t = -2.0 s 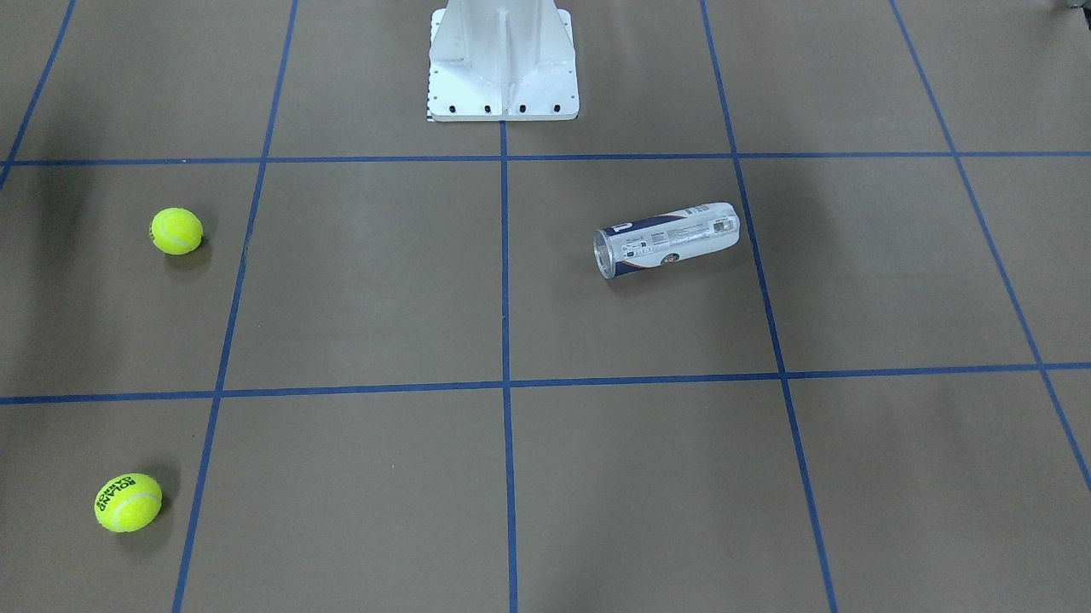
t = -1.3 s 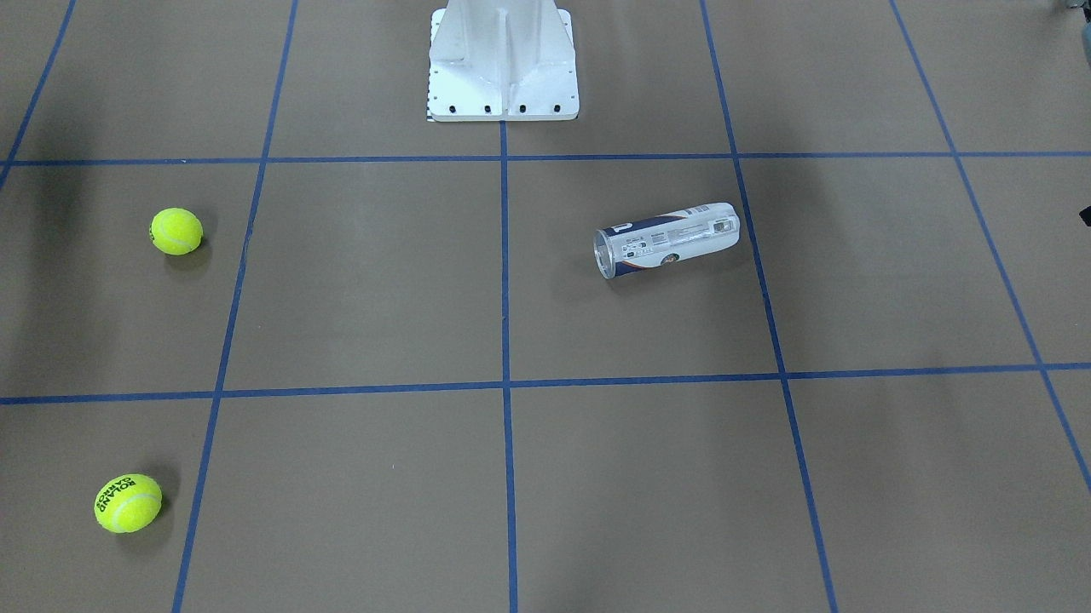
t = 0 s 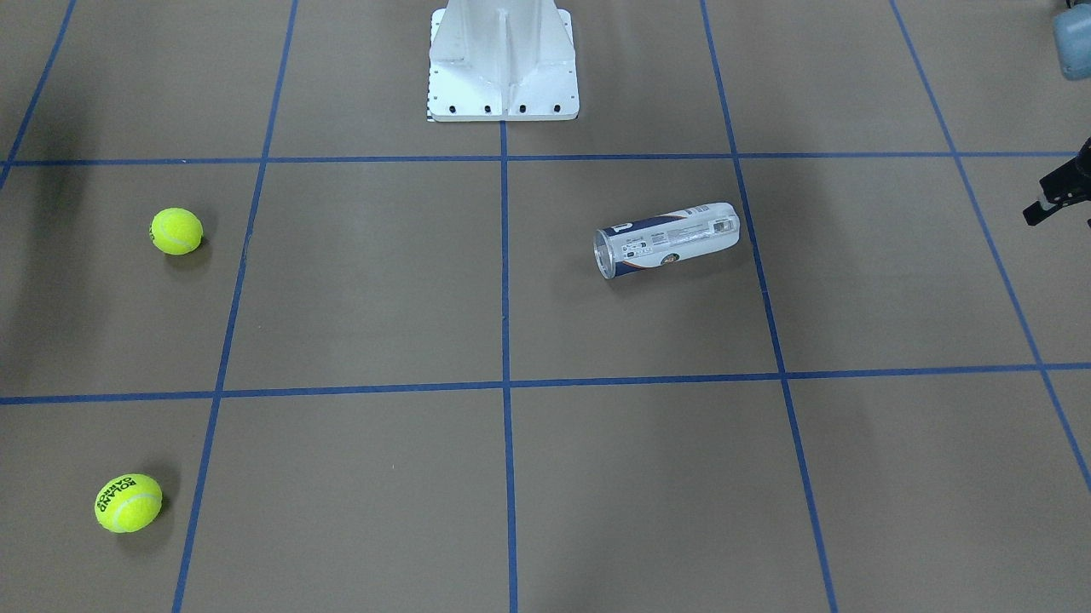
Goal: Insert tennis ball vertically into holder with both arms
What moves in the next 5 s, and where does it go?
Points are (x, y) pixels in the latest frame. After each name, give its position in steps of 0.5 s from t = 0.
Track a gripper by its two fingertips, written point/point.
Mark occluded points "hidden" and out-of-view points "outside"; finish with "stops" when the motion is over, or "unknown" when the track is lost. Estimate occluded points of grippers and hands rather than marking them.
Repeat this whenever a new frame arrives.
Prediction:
robot's left gripper: (1086, 233)/(1027, 223) (1016, 264)/(952, 233) (845, 292)/(791, 241) (692, 275)/(657, 222) (630, 278)/(605, 228) (617, 278)/(596, 230) (619, 282)/(598, 234) (619, 283)/(598, 236) (616, 282)/(596, 235) (615, 282)/(596, 236) (603, 281)/(587, 240)

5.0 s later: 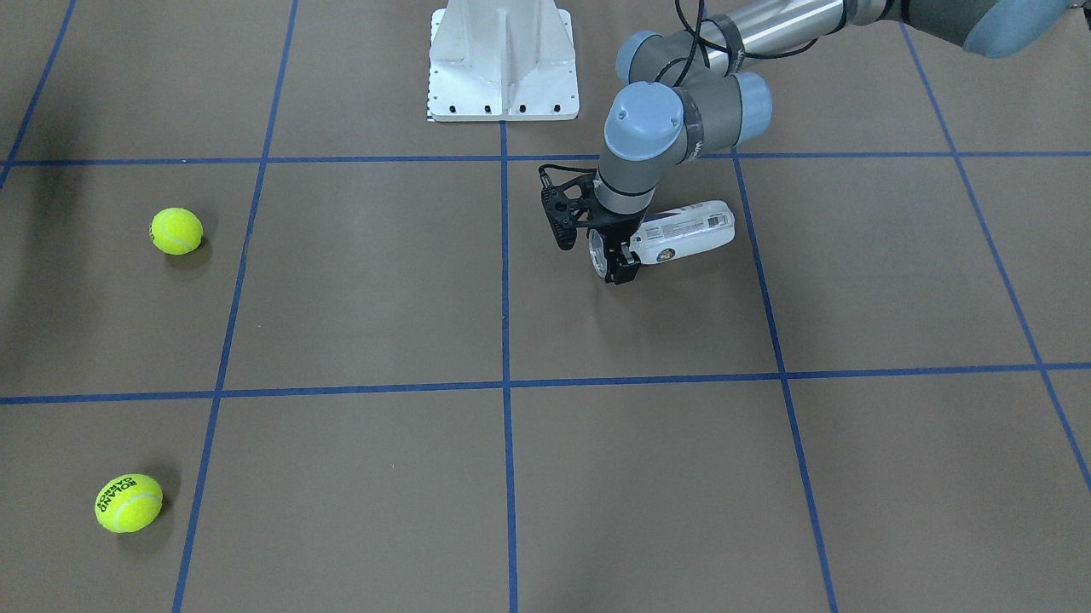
clear tennis ball can: (661, 238) (617, 242) (573, 245) (537, 246) (514, 242) (491, 239) (493, 240) (500, 243) stops
plain yellow tennis ball: (176, 232) (176, 232) (176, 232) (176, 232) (176, 232) (176, 232) (176, 232) (176, 232) (178, 231) (198, 227) (239, 220)
robot's left gripper: (603, 281)/(587, 240) (571, 293)/(549, 249) (537, 278)/(503, 227) (489, 242)/(451, 190) (492, 242)/(452, 190) (500, 246)/(460, 194) (503, 247)/(463, 193) (509, 250)/(468, 198) (516, 257)/(476, 205) stops
robot's right gripper: outside outside outside outside (114, 227)/(51, 236) (172, 209)/(111, 215) (176, 202)/(116, 207) (183, 209)/(123, 213) (182, 208)/(140, 212) (180, 206)/(140, 211) (235, 215)/(190, 217)

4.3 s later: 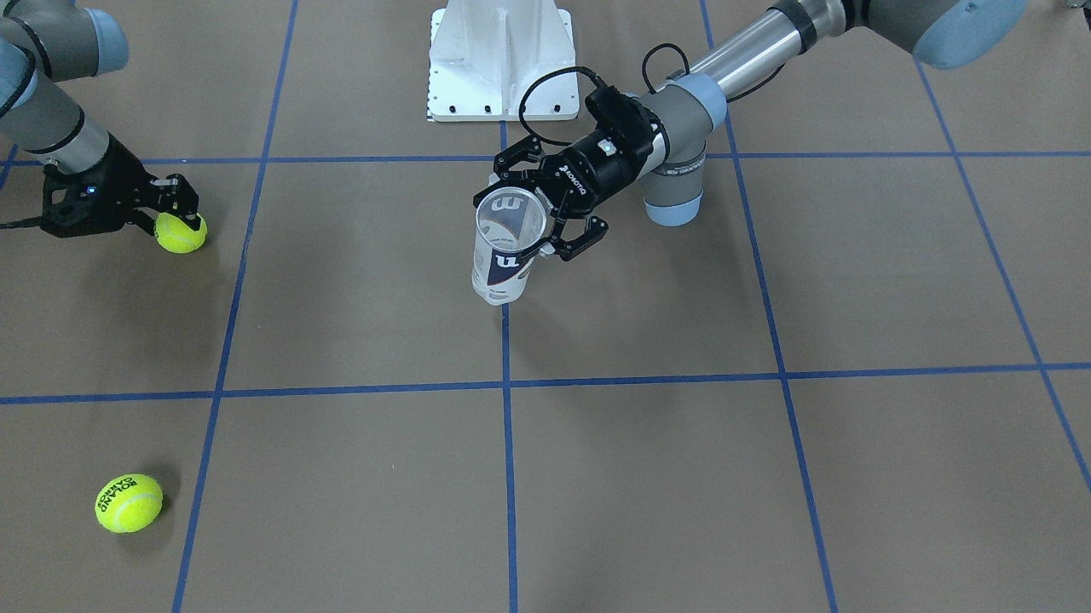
plain yellow tennis ball: (181, 230) (221, 223) (262, 217) (301, 210) (334, 200) (373, 191) (412, 185) (433, 182) (453, 180) (473, 180) (489, 189)
robot's left gripper: (518, 258)/(478, 207) (522, 261)/(483, 211) (513, 253)/(475, 206) (509, 249)/(472, 204) (504, 246)/(469, 201) stops
robot's right gripper: (183, 202)/(143, 207) (204, 214)/(161, 217) (272, 211)/(225, 211) (324, 202)/(276, 201) (368, 191)/(320, 189) (407, 182)/(358, 179) (442, 182)/(394, 178) (463, 178)/(416, 174) (495, 179)/(447, 174) (504, 178)/(456, 174) (509, 178)/(461, 173)

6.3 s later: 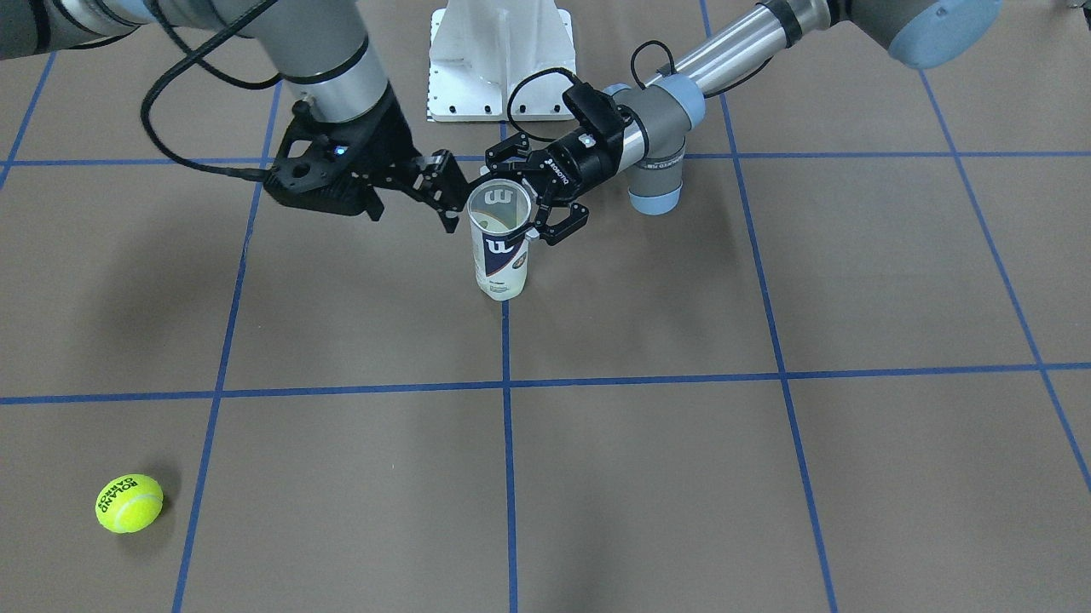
yellow tennis ball with black lettering: (128, 502) (128, 502) (128, 502) (128, 503) (128, 506) (128, 509) (196, 439) (320, 317) (464, 179) (473, 176) (483, 174)
robot's right gripper: (447, 228)/(377, 215) (276, 365)/(200, 351) (193, 482)/(120, 468) (168, 502)/(94, 488) (163, 502)/(92, 487) (156, 503)/(101, 491) (203, 472)/(148, 458) (372, 291)/(324, 274) (489, 194)/(441, 182) (516, 177)/(468, 167) (518, 177)/(469, 167)

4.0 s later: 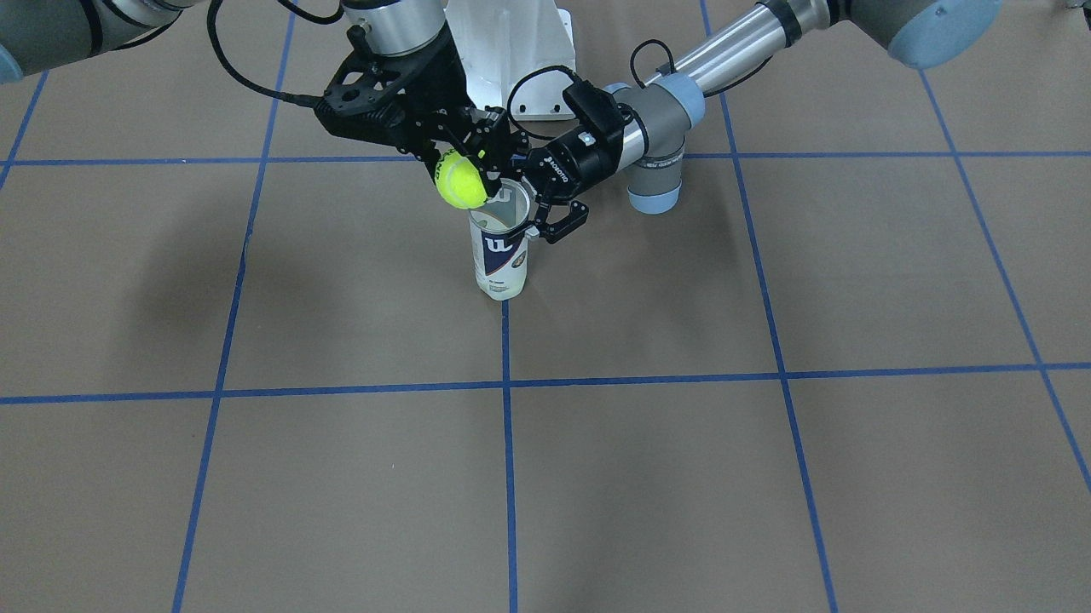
yellow tennis ball with black lettering: (464, 179) (473, 176) (483, 174) (491, 176) (494, 201) (497, 226) (498, 237) stops
robot's left gripper: (503, 239)/(467, 191) (504, 239)/(467, 191) (504, 239)/(466, 190) (504, 238)/(467, 189) (505, 237)/(467, 188) (564, 191)/(520, 135) (763, 220)/(698, 169) (997, 345)/(914, 322) outside/(1044, 341) outside/(1075, 314) outside/(1067, 304)
robot's right gripper: (489, 194)/(441, 182) (516, 177)/(468, 167) (518, 177)/(469, 167) (518, 184)/(467, 172) (523, 186)/(456, 170) (485, 196)/(419, 180) (334, 259)/(263, 244) (143, 314)/(58, 302) (45, 333)/outside outside outside

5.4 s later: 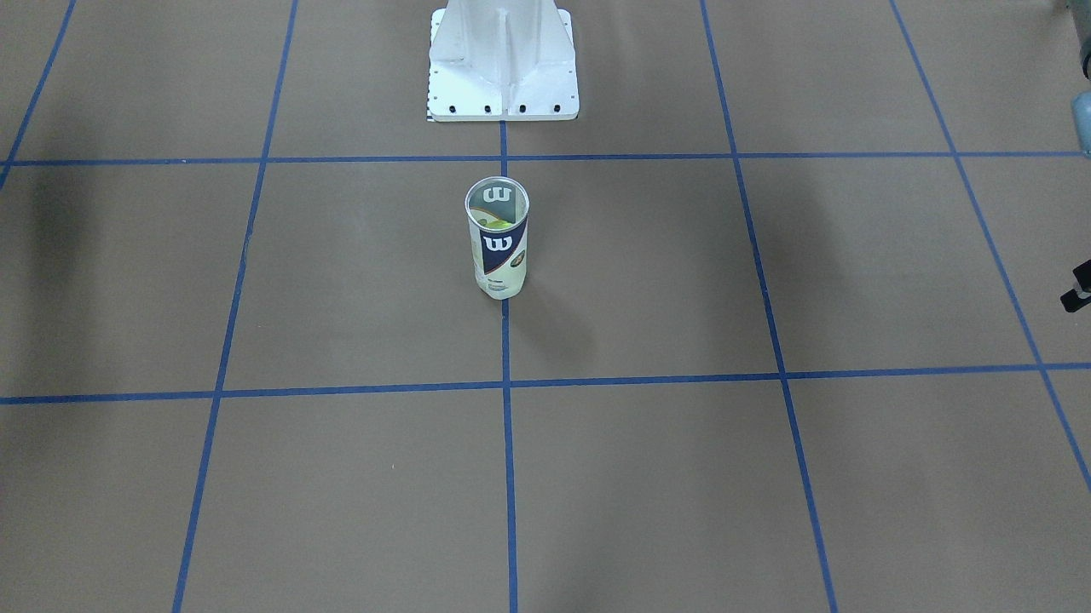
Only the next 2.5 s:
robot's left gripper: outside/(1066, 308) outside/(1063, 276) outside/(1058, 259) outside/(1056, 254) stops

